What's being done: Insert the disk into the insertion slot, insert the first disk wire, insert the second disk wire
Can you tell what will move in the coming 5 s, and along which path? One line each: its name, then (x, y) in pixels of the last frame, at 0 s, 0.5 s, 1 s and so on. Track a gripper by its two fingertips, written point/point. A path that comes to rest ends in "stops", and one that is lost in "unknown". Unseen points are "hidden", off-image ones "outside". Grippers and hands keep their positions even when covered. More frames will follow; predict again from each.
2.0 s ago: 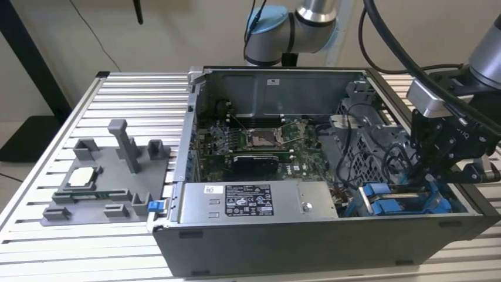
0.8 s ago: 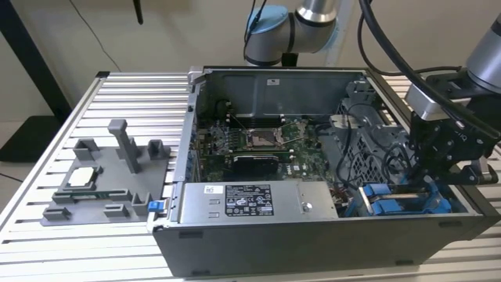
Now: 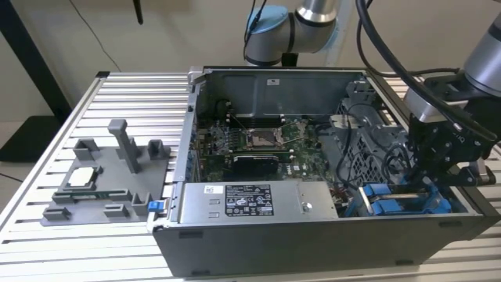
gripper: (418, 185)/(418, 185) (417, 185)/(417, 185) (407, 154)/(442, 202) (411, 149)/(446, 197) (415, 143)/(452, 191) (418, 139)/(456, 187) (421, 136)/(460, 184) (421, 134)/(461, 183) (422, 134)/(462, 183) (426, 134)/(466, 182) (431, 134)/(472, 182)

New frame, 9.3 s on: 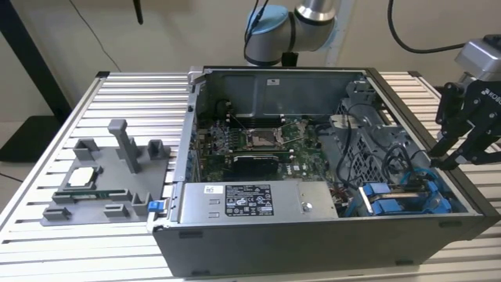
gripper: (433, 135)/(472, 182) (432, 134)/(470, 181) (433, 134)/(470, 181) (432, 135)/(468, 182) (431, 136)/(467, 183) (432, 137)/(468, 186) (432, 137)/(468, 186) (442, 165)/(442, 165) stops

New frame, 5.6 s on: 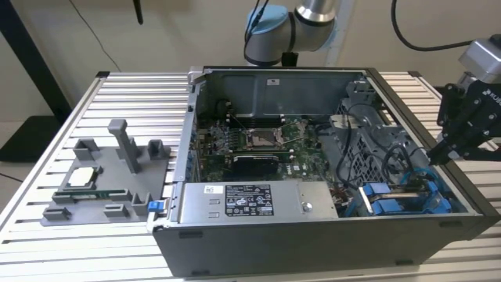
black disk data cable: (405, 157) (402, 156) (399, 155) (396, 154) (391, 155) (388, 156) (387, 158) (386, 160) stops
gripper: (440, 160)/(440, 160) (436, 158)/(436, 158) (431, 155)/(431, 155) (423, 154)/(423, 154) (411, 155)/(411, 155) (405, 157)/(405, 157) (403, 165)/(403, 165) (404, 172)/(404, 172) (405, 176)/(405, 176) (407, 179)/(407, 179) (410, 181)/(410, 181)

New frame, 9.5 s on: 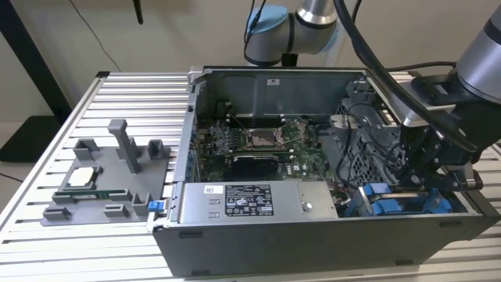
gripper: (408, 182)/(408, 182) (409, 182)/(409, 182) (409, 183)/(409, 183) (408, 183)/(408, 183) (406, 185)/(406, 185) (397, 156)/(425, 207) (402, 148)/(432, 199) (407, 140)/(439, 192) (407, 137)/(439, 189) (412, 131)/(445, 184) (417, 125)/(452, 178)

